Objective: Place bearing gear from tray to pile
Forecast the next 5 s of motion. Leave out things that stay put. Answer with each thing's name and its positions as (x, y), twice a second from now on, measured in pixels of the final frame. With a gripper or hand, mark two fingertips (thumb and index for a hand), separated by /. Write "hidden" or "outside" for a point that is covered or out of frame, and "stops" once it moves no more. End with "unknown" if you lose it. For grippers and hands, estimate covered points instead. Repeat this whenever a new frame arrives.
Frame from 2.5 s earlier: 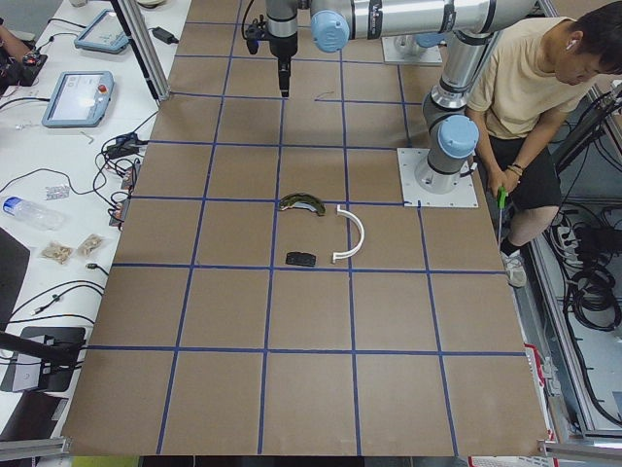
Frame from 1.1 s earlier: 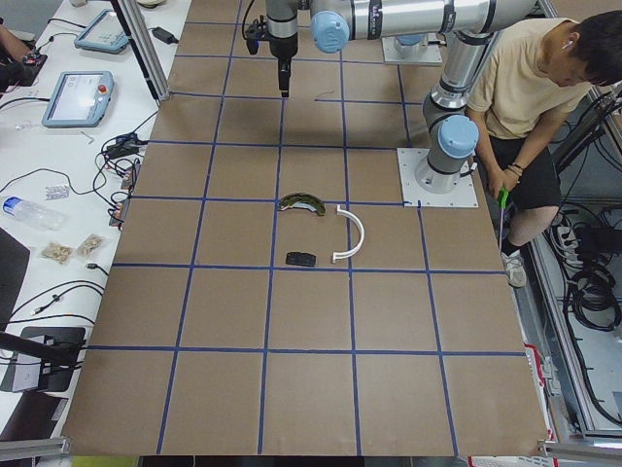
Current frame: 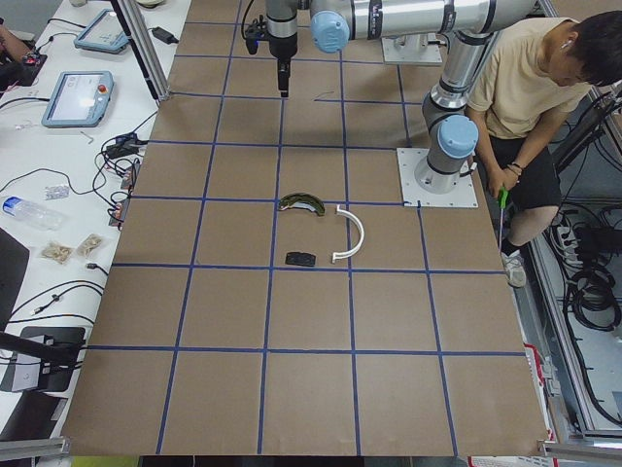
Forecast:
robot's right gripper: outside outside outside outside outside outside outside outside (265, 19)/(264, 16) (284, 71)/(284, 67) (309, 101)/(309, 97)

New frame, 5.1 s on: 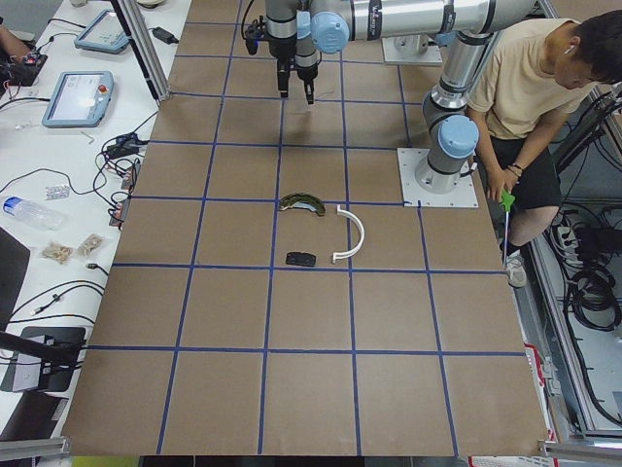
small black bearing gear: (310, 102) (310, 108) (310, 110) (310, 110) (310, 110) (310, 110) (310, 110) (310, 111) (306, 110) (293, 113) (279, 146)
robot's left gripper: (285, 98)/(286, 78) (285, 99)/(286, 79) (287, 95)/(287, 75) (298, 96)/(298, 79) (306, 109)/(307, 92) (307, 115)/(309, 98) (307, 116)/(309, 104) (308, 117)/(309, 106) (308, 114)/(309, 110) (288, 106)/(289, 102) (264, 135)/(266, 130)
robot's right gripper: (310, 103)/(310, 99) (298, 98)/(298, 87) (272, 50)/(273, 36) (274, 2)/outside outside outside outside outside outside outside outside

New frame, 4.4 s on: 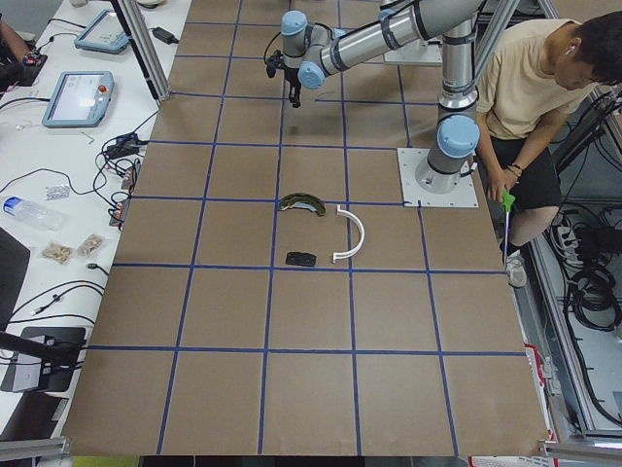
small black bearing gear: (296, 105) (283, 138) (269, 172) (277, 194) (290, 215) (296, 219) (300, 221) (305, 223) stops
small black bearing gear: hidden hidden (274, 45) (287, 74) (303, 110) stops
hand on the left: (504, 192)/(499, 202) (503, 191)/(496, 200) (502, 191)/(493, 198) (497, 191)/(490, 200) stops
hand on the right: (505, 183)/(507, 192) (504, 182)/(505, 192) (503, 181)/(503, 192) (498, 180)/(499, 190) (493, 178)/(494, 189) (492, 178)/(493, 189) (492, 179)/(493, 189) (492, 179)/(493, 189) (513, 154)/(515, 159) (537, 125)/(541, 125) (562, 97)/(566, 92)
robot's left gripper: (296, 108)/(297, 104) (267, 124)/(269, 119) (267, 174)/(268, 168) (285, 207)/(286, 201) (294, 218)/(295, 212) (302, 222)/(302, 216) (303, 224)/(303, 217) (298, 227)/(299, 206) (275, 182)/(275, 160) (279, 120)/(279, 103) (292, 105)/(293, 88)
robot's right gripper: outside outside (272, 36)/(272, 33) (295, 93)/(295, 89) (306, 111)/(306, 106) (280, 78)/(280, 65) (269, 12)/outside outside outside stops

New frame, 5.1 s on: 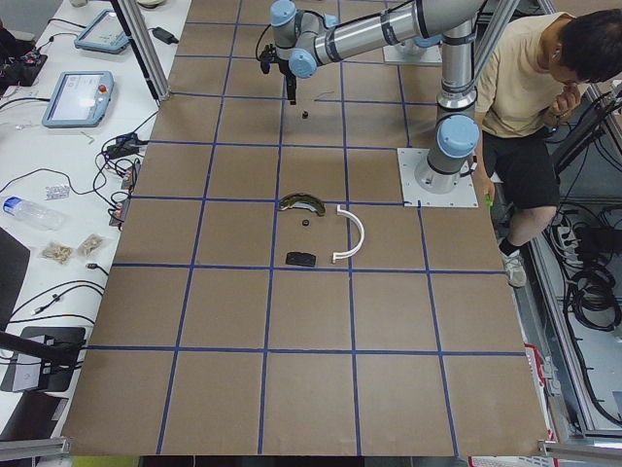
small black bearing gear: (305, 114) (305, 114) (305, 114) (304, 113) (303, 113) (282, 110) (267, 129) (262, 169) (267, 194) (279, 210) (292, 225)
hand on the left: (493, 193)/(489, 203) (494, 193)/(489, 204) (495, 194)/(490, 204) (495, 194)/(490, 204) (495, 194)/(490, 204) (495, 194)/(490, 204) (494, 188)/(489, 199) (494, 178)/(487, 188) (519, 160)/(514, 170) (560, 137)/(559, 148) (601, 114)/(603, 126)
hand on the right: (565, 93)/(570, 88) (560, 98)/(566, 90) (554, 103)/(559, 96) (547, 111)/(547, 110) (540, 119)/(535, 124) (521, 151)/(516, 160) (510, 168)/(505, 179) (508, 170)/(503, 180) (515, 153)/(510, 163) (528, 125)/(523, 134) (541, 97)/(536, 104)
robot's left gripper: (294, 105)/(295, 88) (305, 117)/(306, 100) (307, 120)/(307, 107) (305, 120)/(306, 110) (304, 115)/(304, 111) (283, 107)/(283, 103) (264, 127)/(264, 122) (261, 168)/(262, 162) (274, 208)/(275, 202) (290, 223)/(291, 217) (301, 229)/(301, 223)

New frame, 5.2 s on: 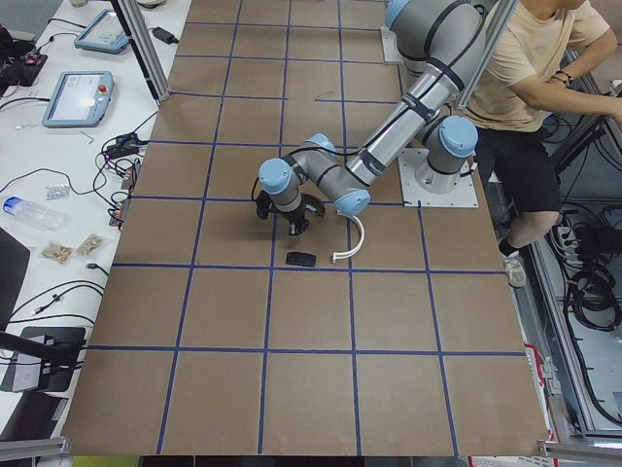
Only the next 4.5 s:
hand on the left: (617, 105)/(620, 117) (619, 116)/(620, 126) (618, 124)/(618, 134) (610, 128)/(609, 138) (603, 132)/(601, 142) (603, 133)/(602, 143) (610, 133)/(609, 144) (616, 132)/(616, 145) outside outside
robot's left gripper: (303, 229)/(304, 223) (305, 229)/(306, 223) (305, 230)/(306, 223) (303, 236)/(305, 216) (283, 215)/(289, 190) (270, 162)/(274, 139) (273, 111)/(275, 89) (282, 97)/(284, 76) (290, 96)/(293, 76) (293, 96)/(296, 76)

